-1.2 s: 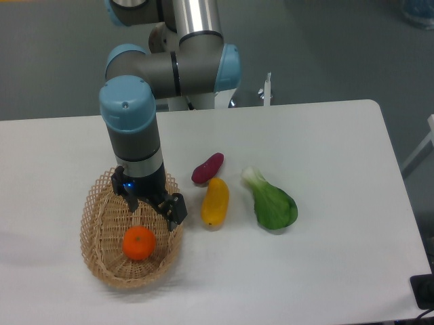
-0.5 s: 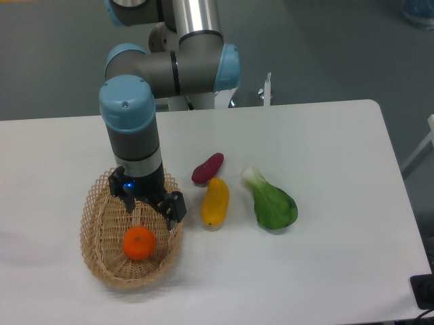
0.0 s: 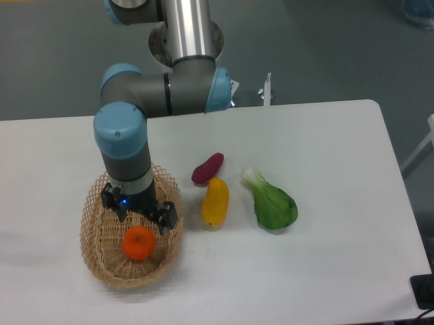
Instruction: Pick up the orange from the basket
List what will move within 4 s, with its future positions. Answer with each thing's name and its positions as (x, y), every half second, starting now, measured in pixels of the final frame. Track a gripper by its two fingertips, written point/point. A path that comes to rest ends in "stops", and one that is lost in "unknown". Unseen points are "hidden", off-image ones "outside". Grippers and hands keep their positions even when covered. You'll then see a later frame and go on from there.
orange: (139, 243) (139, 243) (139, 243) (138, 244) (138, 244) (138, 244) (137, 245) (144, 242) (180, 230)
gripper: (163, 231)/(126, 219) (151, 241)/(113, 231) (149, 245)/(113, 235) (151, 246)/(115, 236) (151, 247)/(117, 238) (150, 249)/(118, 240) (149, 249)/(124, 242) (149, 248)/(124, 240) (189, 235)/(164, 223)

